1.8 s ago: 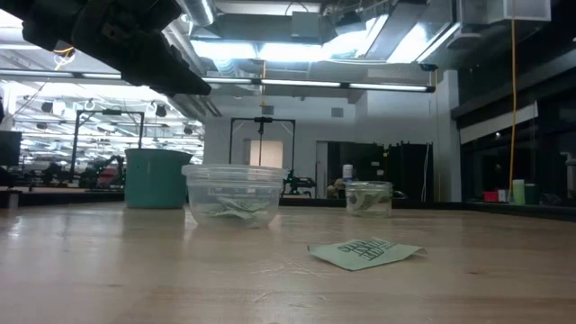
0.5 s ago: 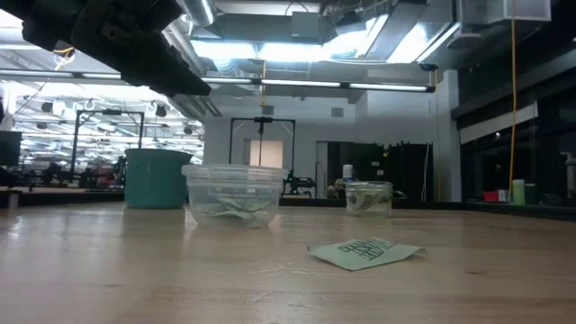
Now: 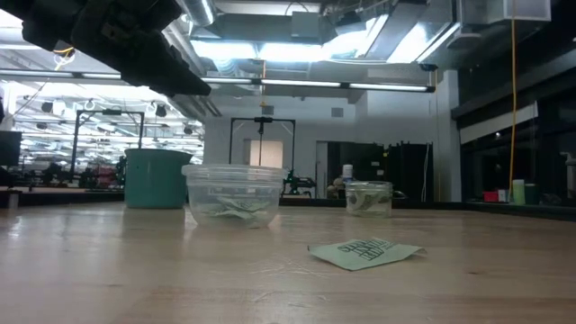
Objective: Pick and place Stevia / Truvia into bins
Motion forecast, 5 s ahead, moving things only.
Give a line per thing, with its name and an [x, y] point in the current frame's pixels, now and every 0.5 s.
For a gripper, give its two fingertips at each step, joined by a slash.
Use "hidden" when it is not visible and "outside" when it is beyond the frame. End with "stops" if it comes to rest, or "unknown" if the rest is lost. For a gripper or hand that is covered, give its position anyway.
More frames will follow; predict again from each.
pale sweetener packet: hidden hidden [570, 103] [508, 111] [431, 121] [379, 139] [370, 166] [365, 185] stops
robot's right gripper: outside outside outside [518, 117]/[518, 117] [435, 128]/[435, 128] [386, 132]/[386, 132] [374, 168]/[374, 168] [368, 189]/[368, 189] [369, 193]/[369, 193] stops

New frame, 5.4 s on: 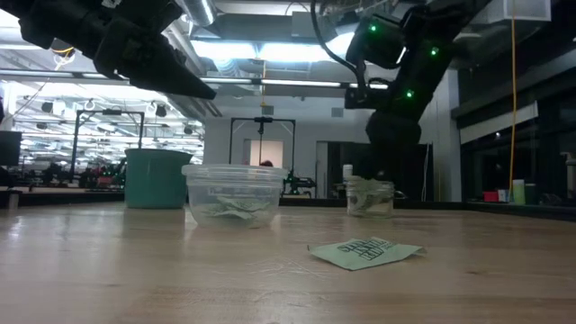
robot's left gripper: [214, 95]/[214, 95] [214, 96]/[214, 96] [214, 96]/[214, 96] [214, 95]/[214, 95] [201, 86]/[201, 86] [177, 71]/[177, 71] [196, 58]/[196, 58] [172, 48]/[172, 47] [146, 43]/[146, 42] [144, 47]/[144, 46] [142, 52]/[142, 52]
robot's right gripper: [365, 183]/[367, 179] [366, 178]/[368, 174] [356, 136]/[357, 135] [357, 109]/[357, 109] [380, 88]/[380, 88] [414, 79]/[414, 80] [446, 64]/[444, 65] [452, 50]/[450, 51] [456, 162]/[418, 165] [422, 240]/[392, 228] [414, 284]/[386, 260]

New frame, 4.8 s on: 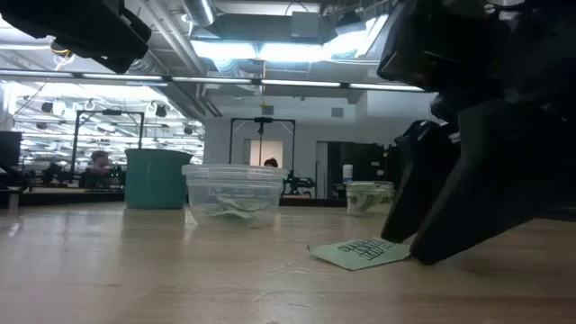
green printed sweetener packet: [364, 253] [364, 253] [358, 244] [351, 178] [343, 111] [331, 72] [313, 62] [299, 56] [289, 49] [283, 45] [281, 44]
robot's left gripper: [143, 51]/[142, 50] [141, 56]/[141, 56] [141, 56]/[141, 56] [142, 56]/[141, 56] [173, 58]/[171, 56] [214, 49]/[208, 32] [253, 60]/[255, 37] [269, 67]/[273, 45] [280, 59]/[283, 38] [282, 59]/[283, 52] [282, 48]/[282, 48]
robot's right gripper: [414, 269]/[386, 249] [409, 284]/[386, 264] [403, 280]/[398, 275] [411, 260]/[410, 260] [377, 144]/[377, 144] [354, 83]/[354, 83] [335, 80]/[335, 80] [309, 64]/[309, 64] [299, 64]/[299, 64] [296, 59]/[296, 59] [297, 56]/[297, 55]

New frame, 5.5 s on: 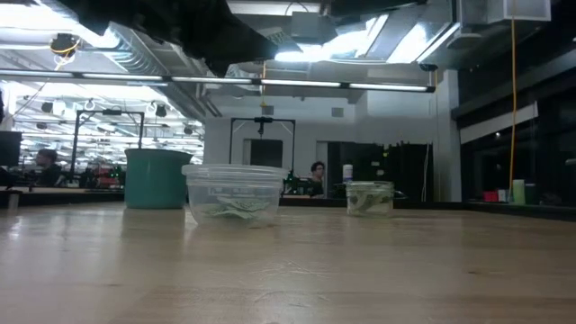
green printed sweetener packet: [279, 42] [241, 69] [234, 89] [231, 150] [234, 176] [235, 190] [236, 203] stops
robot's left gripper: [276, 52]/[276, 51] [236, 76]/[236, 76] [233, 100]/[233, 100] [227, 161]/[227, 161] [228, 160]/[226, 160] [235, 132]/[234, 132] [201, 104]/[200, 104] [182, 97]/[182, 97] [161, 85]/[161, 85] [155, 85]/[155, 85] [159, 87]/[159, 87]
robot's right gripper: [329, 18]/[328, 19] [364, 41]/[364, 41] [357, 29]/[357, 29] [357, 29]/[357, 29] [357, 30]/[357, 30] [358, 31]/[357, 32] [352, 58]/[352, 58] [355, 88]/[355, 88] [361, 69]/[361, 69] [379, 60]/[379, 60] [390, 47]/[390, 47]

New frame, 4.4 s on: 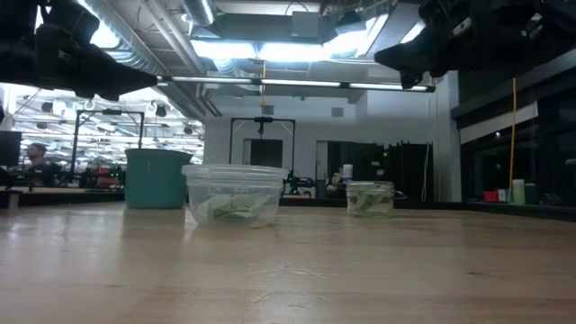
robot's left gripper: [156, 80]/[156, 80] [158, 85]/[158, 85] [161, 92]/[161, 92] stops
robot's right gripper: [374, 60]/[374, 60] [385, 52]/[385, 52] [427, 62]/[427, 62] [442, 74]/[442, 74] [447, 77]/[445, 78] [447, 78]/[445, 80] [475, 79]/[472, 80] [529, 40]/[524, 42] stops

